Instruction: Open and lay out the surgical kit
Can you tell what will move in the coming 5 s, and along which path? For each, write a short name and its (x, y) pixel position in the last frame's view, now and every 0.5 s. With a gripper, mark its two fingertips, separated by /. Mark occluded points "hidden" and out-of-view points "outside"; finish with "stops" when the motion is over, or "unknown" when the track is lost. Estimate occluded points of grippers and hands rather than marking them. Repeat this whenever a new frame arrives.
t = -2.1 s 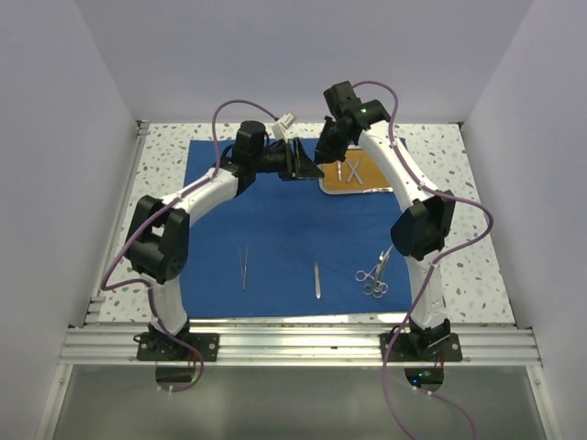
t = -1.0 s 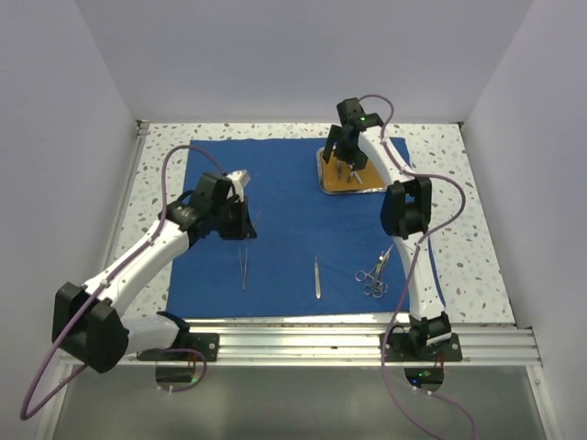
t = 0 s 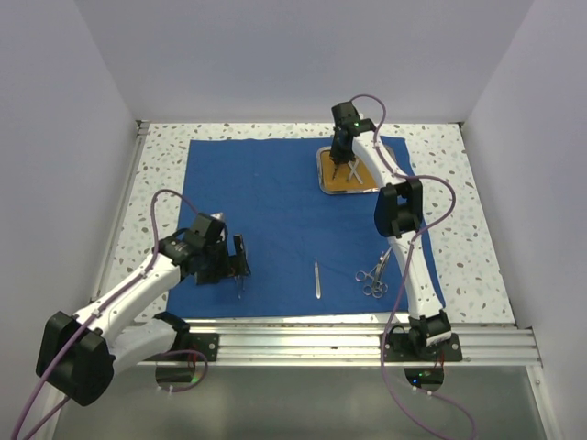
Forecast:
steel tweezers: (337, 168) (328, 162) (318, 156) (312, 153) hidden hidden hidden (265, 194) (238, 247) (226, 268) (223, 273)
robot's left gripper: (219, 279)/(249, 273) (248, 199)/(276, 197) (291, 157)/(312, 157) (300, 151)/(318, 151) (300, 157)/(316, 158) (304, 153)/(316, 153) (307, 153)/(307, 153) (285, 187)/(285, 187) (237, 264)/(238, 264) (224, 272)/(241, 271) (230, 235)/(248, 234)
robot's right gripper: (337, 163)/(337, 163) (339, 156)/(339, 156) (321, 139)/(321, 139) (309, 139)/(309, 139) (304, 137)/(304, 137) (295, 142)/(295, 142) (297, 140)/(298, 141) (289, 125)/(309, 147) (310, 123)/(329, 144) (308, 130)/(328, 150) (330, 132)/(352, 150)

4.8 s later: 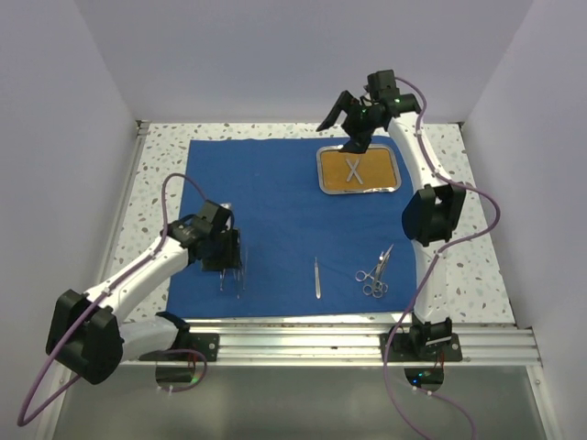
flat steel scalpel handle: (353, 170) (353, 170) (353, 170) (351, 170) (350, 170) (355, 165) (356, 167) (338, 234) (326, 267) (322, 274) (322, 273)
robot's left gripper: (223, 268)/(241, 266) (244, 211)/(260, 211) (250, 216)/(262, 217) (236, 214)/(247, 214) (238, 216)/(247, 216) (239, 215)/(248, 216) (246, 204)/(258, 204) (255, 172)/(276, 171) (258, 164)/(279, 163) (251, 166)/(271, 164) (249, 180)/(267, 178)
robot's right gripper: (319, 131)/(340, 150) (343, 143)/(367, 155) (347, 161)/(366, 168) (346, 169)/(352, 170) (350, 169)/(352, 170) (356, 159)/(358, 159) (355, 164)/(357, 165) (331, 244)/(333, 244) (319, 267)/(321, 267) (298, 209)/(324, 208) (347, 159)/(366, 161)

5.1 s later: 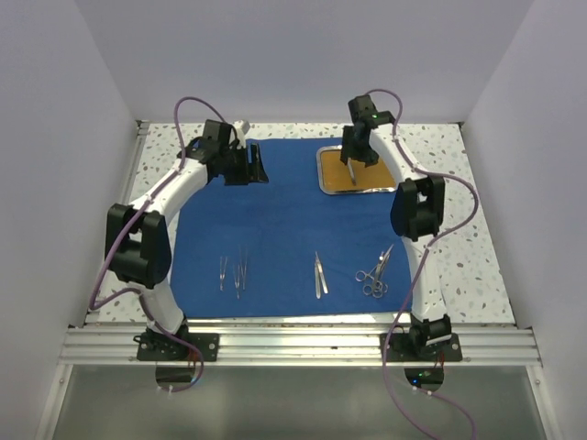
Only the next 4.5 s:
flat steel scalpel handle: (351, 171) (351, 171) (351, 171) (351, 171) (354, 164) (321, 259) (319, 276) stops
robot's left gripper: (249, 182)/(267, 180) (248, 188)/(267, 186) (246, 192)/(264, 189) (245, 195)/(262, 192) (247, 194)/(264, 191) (247, 186)/(263, 182) (235, 173)/(253, 170) (199, 174)/(229, 181) (185, 194)/(219, 197) (182, 194)/(217, 198)
robot's right gripper: (347, 163)/(365, 165) (347, 168)/(359, 169) (350, 167)/(352, 167) (352, 166)/(353, 166) (353, 156)/(354, 156) (319, 254)/(320, 254) (300, 264)/(329, 263) (382, 232)/(410, 233) (438, 252)/(465, 255) (448, 252)/(476, 257)

